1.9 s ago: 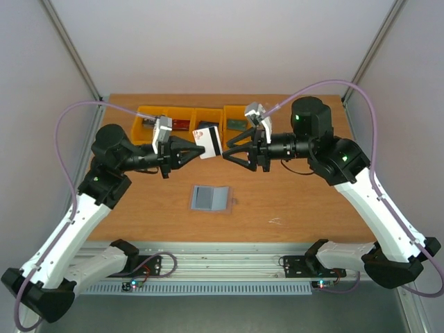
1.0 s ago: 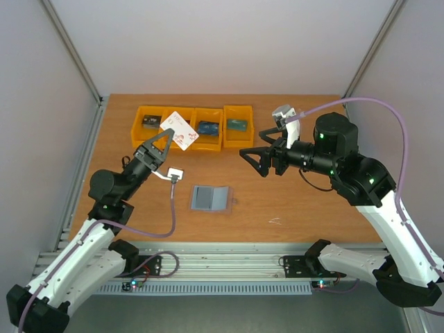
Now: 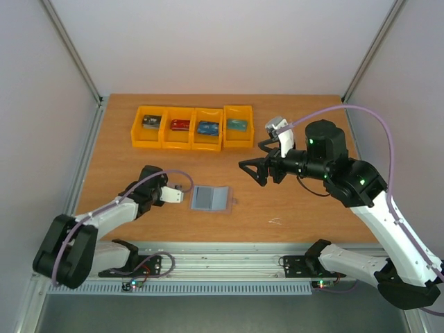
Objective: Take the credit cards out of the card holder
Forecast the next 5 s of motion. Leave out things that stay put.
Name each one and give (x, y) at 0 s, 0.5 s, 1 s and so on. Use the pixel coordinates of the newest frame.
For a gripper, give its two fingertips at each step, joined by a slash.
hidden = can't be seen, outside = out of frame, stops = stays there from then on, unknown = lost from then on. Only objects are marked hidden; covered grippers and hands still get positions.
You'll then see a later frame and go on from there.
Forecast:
pink card holder with clear sleeves: (212, 198) (212, 198) (212, 198) (212, 198) (210, 198) (206, 200) (211, 182) (212, 159) (211, 156) (203, 147) (206, 134)
black credit card: (203, 198) (203, 198) (203, 198) (203, 198) (202, 198) (197, 200) (204, 185) (202, 164) (199, 164) (195, 154) (197, 141)
robot's left gripper: (163, 185)/(163, 185) (171, 174)/(171, 178) (170, 170)/(168, 189) (166, 158)/(185, 174) (169, 192)/(186, 187) (170, 192)/(185, 185) (178, 171)/(193, 171) (177, 153)/(190, 169) (184, 147)/(188, 169) (192, 158)/(192, 160) (192, 142)/(193, 143)
robot's right gripper: (241, 169)/(256, 142) (228, 167)/(241, 143) (223, 162)/(236, 139) (220, 184)/(237, 177) (213, 198)/(227, 195) (213, 198)/(213, 198) (208, 180)/(208, 180) (214, 155)/(214, 155) (218, 151)/(218, 151) (212, 146)/(212, 146) (226, 119)/(239, 104)

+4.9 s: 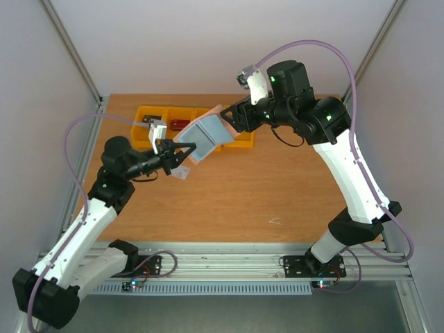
pink card holder with clear sleeves: (206, 134) (201, 134) (204, 131) (204, 131) (206, 134) (207, 137) (207, 139) (211, 149) (213, 153) (214, 152) (211, 143)
black credit card: (197, 141) (193, 141) (195, 137) (196, 138) (198, 141) (200, 144) (199, 147) (204, 159) (204, 163) (203, 160) (199, 149)
robot's left gripper: (193, 143)/(193, 144) (188, 142)/(190, 143) (197, 140)/(198, 141) (198, 140)/(198, 141) (198, 144)/(199, 146) (201, 149)/(201, 150) (201, 151)/(201, 152) (201, 163)/(202, 165) (201, 168)/(201, 170) (200, 167)/(200, 171) (198, 165)/(199, 174)
robot's right gripper: (223, 118)/(235, 103) (210, 146)/(217, 127) (202, 152)/(210, 131) (202, 151)/(214, 124) (206, 148)/(210, 137) (213, 143)/(213, 143) (211, 147)/(213, 144) (223, 147)/(234, 118) (225, 150)/(229, 127) (221, 148)/(221, 148) (223, 133)/(223, 133)

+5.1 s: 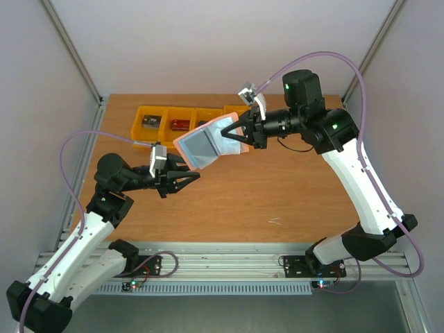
pink card holder with clear sleeves: (210, 141) (210, 142) (207, 142) (206, 145) (198, 139) (190, 151) (194, 145) (194, 144) (190, 149) (190, 147) (192, 146)
black credit card: (198, 147) (198, 148) (196, 148) (195, 152) (188, 145) (184, 153) (189, 148) (185, 147) (181, 153) (182, 152) (186, 152)
robot's left gripper: (198, 164)/(199, 175) (197, 164)/(198, 168) (197, 159)/(199, 167) (198, 161)/(198, 163) (182, 147)/(184, 149) (173, 152)/(175, 154) (189, 157)/(191, 159) (187, 158)/(188, 160) (175, 164)/(177, 165) (182, 166)/(184, 167) (190, 164)/(190, 166)
robot's right gripper: (223, 132)/(223, 132) (222, 134)/(222, 134) (220, 135)/(220, 135) (216, 141)/(216, 141) (226, 135)/(232, 125) (207, 143)/(211, 132) (189, 161)/(192, 151) (213, 150)/(218, 143) (214, 166)/(219, 157) (178, 161)/(181, 156) (198, 155)/(200, 151)

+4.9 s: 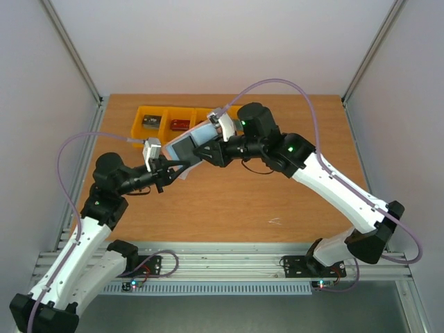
pink card holder with clear sleeves: (191, 144) (194, 151) (193, 156) (195, 160) (197, 161) (198, 160) (200, 161) (203, 162) (206, 161) (207, 162) (209, 166)
black credit card: (186, 151) (187, 157) (186, 161) (188, 165) (192, 167) (193, 166) (195, 167) (200, 168) (210, 165) (220, 163) (236, 154)
robot's left gripper: (188, 161)/(189, 163) (191, 169)/(191, 171) (193, 173)/(192, 180) (192, 171)/(192, 181) (191, 170)/(191, 171) (190, 170)/(190, 172) (190, 169)/(190, 174) (190, 170)/(190, 174) (191, 171)/(191, 173) stops
robot's right gripper: (195, 153)/(197, 149) (197, 160)/(198, 158) (194, 163)/(194, 163) (198, 164)/(198, 164) (207, 166)/(207, 166) (203, 166)/(203, 165) (205, 165)/(205, 165) (211, 165)/(211, 165) (216, 165)/(216, 165) (230, 161)/(230, 161) (245, 151)/(245, 151)

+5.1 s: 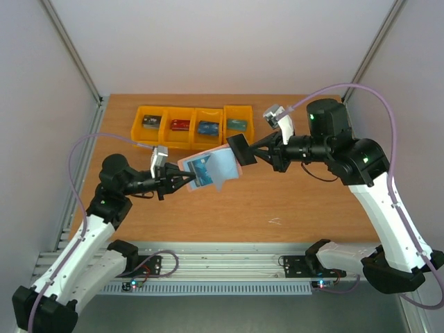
pink card holder with clear sleeves: (210, 168) (228, 189) (226, 190) stops
black credit card: (241, 150) (243, 156) (242, 159) (238, 165) (221, 183) (215, 188) (212, 179) (207, 158) (206, 165) (188, 198) (186, 197)
robot's left gripper: (194, 174)/(194, 175) (214, 190)/(215, 190) (214, 190)/(218, 192) (205, 178)/(217, 187) (198, 163)/(198, 191) (202, 178)/(201, 184) (200, 169)/(200, 169) (190, 156)/(190, 156) (183, 168)/(186, 188) (184, 189)/(184, 200) (184, 195)/(184, 195)
robot's right gripper: (249, 149)/(249, 149) (252, 155)/(252, 155) (247, 158)/(247, 158) (247, 158)/(247, 158) (227, 180)/(227, 180) (217, 187)/(217, 187) (222, 187)/(223, 166) (216, 160)/(216, 160) (220, 177)/(220, 177) (199, 202)/(199, 202) (197, 200)/(197, 196)

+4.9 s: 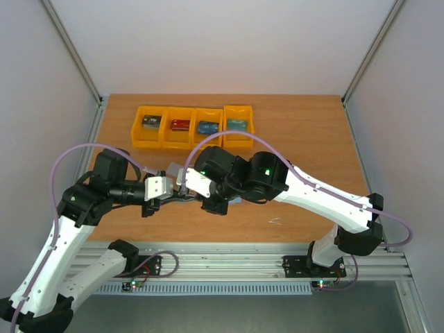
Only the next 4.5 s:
black credit card: (186, 197) hidden hidden hidden hidden hidden hidden hidden hidden (151, 120)
robot's left gripper: (184, 196)/(184, 196) (164, 161)/(164, 161) (144, 124)/(144, 124) (150, 118)/(150, 118) (150, 116)/(150, 116) (152, 115)/(152, 115) (154, 113)/(152, 122) (153, 102)/(152, 120) (137, 69)/(156, 81) (159, 161)/(174, 158)
robot's right gripper: (197, 200)/(197, 200) (229, 169)/(241, 139) (234, 146)/(249, 120) (243, 119)/(259, 99) (243, 113)/(258, 95) (241, 110)/(255, 92) (241, 111)/(254, 93) (240, 111)/(253, 94) (223, 129)/(237, 115) (212, 174)/(230, 159)

